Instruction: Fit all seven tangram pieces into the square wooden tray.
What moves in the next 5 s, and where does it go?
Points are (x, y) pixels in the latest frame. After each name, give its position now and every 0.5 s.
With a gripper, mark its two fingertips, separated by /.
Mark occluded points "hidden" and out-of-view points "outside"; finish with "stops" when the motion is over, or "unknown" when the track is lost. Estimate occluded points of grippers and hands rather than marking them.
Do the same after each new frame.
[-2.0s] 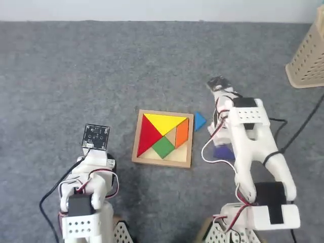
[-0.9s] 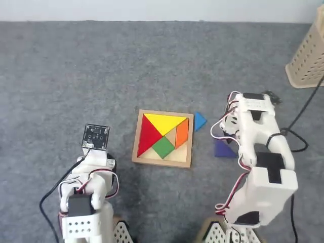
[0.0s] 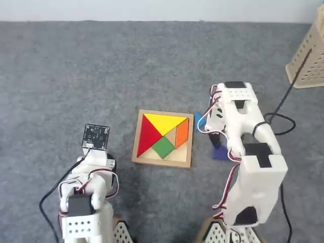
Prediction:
purple triangle tangram piece: (220, 153) (224, 153) (221, 155) (220, 155) (223, 146) (226, 142) (225, 142) (223, 143) (221, 145) (219, 148) (219, 148)
right gripper: (217, 148)/(233, 150) (228, 148)/(242, 152) (225, 148)/(240, 151) (221, 144)/(235, 147) (229, 145)/(242, 149) (232, 141)/(245, 145) (226, 139)/(242, 142) (223, 137)/(239, 140) (221, 137)/(236, 139) (221, 138)/(236, 140) (215, 144)/(231, 145)

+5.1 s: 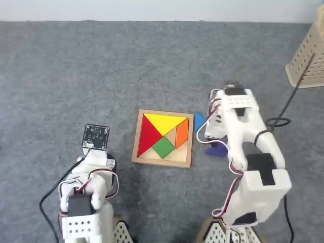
purple triangle tangram piece: (219, 148) (218, 148) (217, 147) (214, 142) (210, 143) (204, 147) hidden (209, 146) (210, 147) (213, 147) (191, 149)
right gripper: (214, 145)/(230, 146) (212, 147)/(228, 147) (213, 145)/(227, 145) (215, 135)/(225, 137) (207, 134)/(216, 135) (190, 137)/(199, 137) (195, 141)/(206, 141) (210, 144)/(223, 143) (201, 145)/(217, 143) (205, 146)/(220, 144) (186, 149)/(199, 146)

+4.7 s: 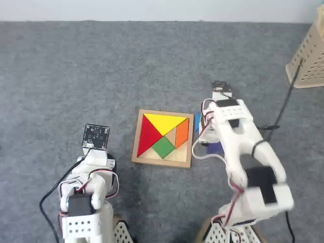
purple triangle tangram piece: (215, 146) (175, 151) (176, 151) (177, 151) (178, 151) (178, 153) (178, 153) (179, 154) (180, 155) hidden hidden
right gripper: (208, 145)/(222, 144) (171, 151)/(184, 147) (171, 150)/(184, 148) (172, 147)/(186, 146) (174, 144)/(188, 144) (175, 143)/(189, 143) (173, 154)/(186, 149) (176, 151)/(189, 146) (184, 153)/(195, 147) (184, 159)/(194, 151) (184, 162)/(193, 154)

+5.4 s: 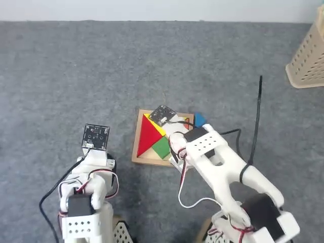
right gripper: (183, 161)/(192, 153) (184, 158)/(193, 150) (185, 154)/(194, 148) (185, 152)/(194, 146) (182, 158)/(191, 151) (181, 159)/(190, 152) (181, 159)/(190, 152) (183, 159)/(192, 153) (186, 160)/(195, 153) (189, 160)/(199, 153) (193, 147)/(203, 141)

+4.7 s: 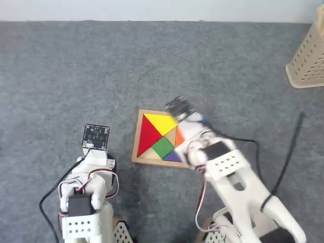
small blue triangle tangram piece: (199, 121) (200, 122) (200, 123) (200, 123) (203, 125) (208, 126) (208, 131) (207, 132) (206, 131) (205, 133) (208, 133)
right gripper: (191, 159)/(200, 152) (194, 139)/(205, 134) (197, 119)/(210, 115) (197, 120)/(209, 115) (199, 124)/(211, 119) (203, 125)/(215, 121) (205, 129)/(217, 125) (204, 132)/(217, 128) (201, 132)/(214, 129) (200, 131)/(212, 132) (203, 131)/(215, 131)

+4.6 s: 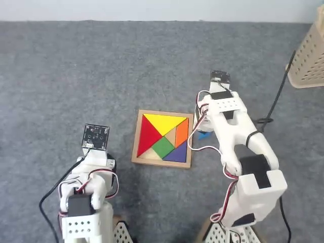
small blue triangle tangram piece: (205, 133) (209, 133) (213, 133) (211, 137) (186, 153) (195, 170) (195, 170) (194, 171) (200, 169) (214, 161) (216, 159)
right gripper: (199, 131)/(212, 132) (204, 131)/(216, 131) (208, 131)/(219, 130) (205, 134)/(215, 131) (175, 146)/(183, 140) (170, 151)/(177, 144) (196, 152)/(207, 146) (187, 171)/(201, 166) (195, 169)/(206, 165) (210, 161)/(220, 158) (211, 158)/(222, 156)

